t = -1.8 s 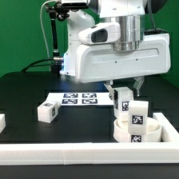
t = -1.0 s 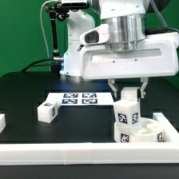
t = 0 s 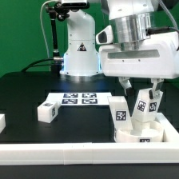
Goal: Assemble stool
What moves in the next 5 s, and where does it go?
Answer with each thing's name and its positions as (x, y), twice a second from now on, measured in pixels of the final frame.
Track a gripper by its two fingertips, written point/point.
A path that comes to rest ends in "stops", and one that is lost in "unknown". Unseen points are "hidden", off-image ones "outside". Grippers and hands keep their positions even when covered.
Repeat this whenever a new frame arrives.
gripper: (133, 96)/(152, 98) (134, 85)/(160, 85) (133, 88)/(164, 86) (134, 88)/(165, 84) (137, 89)/(161, 83) (143, 89)/(156, 83) (148, 90)/(147, 85) (156, 94)/(142, 89) (155, 101)/(138, 95) (150, 99)/(141, 96) (144, 99)/(142, 95)

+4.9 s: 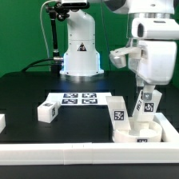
white tagged stool leg: (146, 108) (145, 109) (145, 109) (147, 109) (150, 109) (149, 109) (149, 108) (149, 107) (146, 108) stops
white tagged stool leg: (118, 114) (119, 114) (120, 113) (119, 111) (121, 107) (122, 106) (124, 104) (126, 102) (125, 103) stops
round white stool seat: (137, 133) (138, 132) (138, 132) (138, 131) (137, 129) (136, 128) (136, 127) (136, 126) stops
gripper: (146, 99)/(142, 95) (141, 100)/(145, 95) (139, 99)/(147, 96) (138, 99)/(152, 97) (142, 98)/(158, 97) (142, 97)/(158, 97) (146, 96)/(159, 98) (151, 95)/(159, 98) (151, 96)/(158, 99) (146, 87)/(165, 89) (143, 89)/(171, 89)

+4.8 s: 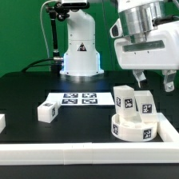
gripper: (145, 89)/(167, 90) (143, 88)/(175, 86) (141, 90)/(173, 85) (146, 90)/(168, 84) (150, 92)/(161, 86) (155, 96)/(153, 90) (153, 101)/(148, 94) (152, 99)/(148, 95) (151, 99)/(150, 95) (147, 98)/(155, 95) (145, 98)/(157, 95)

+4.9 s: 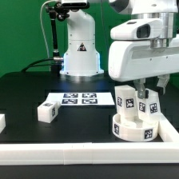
white tagged stool leg: (149, 108) (150, 108) (151, 108) (152, 108) (154, 108) (156, 109) (155, 109) (151, 109) stops
white tagged stool leg: (126, 103) (126, 103) (126, 104) (126, 104) (126, 104) (128, 103) (130, 101) stops
gripper: (146, 98)/(157, 95) (144, 97)/(159, 96) (144, 96)/(160, 96) (145, 96)/(160, 96) (146, 95)/(159, 97) (150, 94)/(157, 98) (154, 94)/(157, 98) (152, 88)/(160, 95) (139, 76)/(158, 80) (139, 76)/(157, 80) (92, 80)/(115, 80)

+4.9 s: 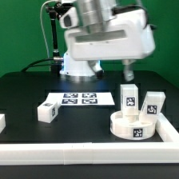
gripper: (102, 79)/(126, 80) (85, 81)/(109, 82) (62, 85)/(88, 85) (47, 85)/(73, 85) (30, 96)/(54, 97) (31, 96)/(55, 97) (30, 101)/(53, 102) (28, 105)/(51, 106) (32, 111)/(55, 113) (33, 110)/(55, 112) (38, 111)/(51, 112)

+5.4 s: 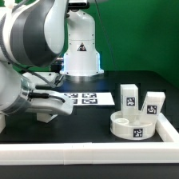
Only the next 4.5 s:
white tagged stool leg: (49, 111) (62, 95) (81, 83) (85, 86) (96, 89) (107, 92) (108, 91) (111, 91) (116, 94) (124, 95)
gripper: (39, 111)/(50, 112) (52, 94)/(63, 95) (72, 82)/(84, 84) (79, 83)/(93, 84) (88, 83)/(102, 83) (99, 86)/(114, 86) (98, 86)/(114, 86) (100, 84)/(116, 84) (111, 87)/(127, 87) (117, 86)/(133, 87)

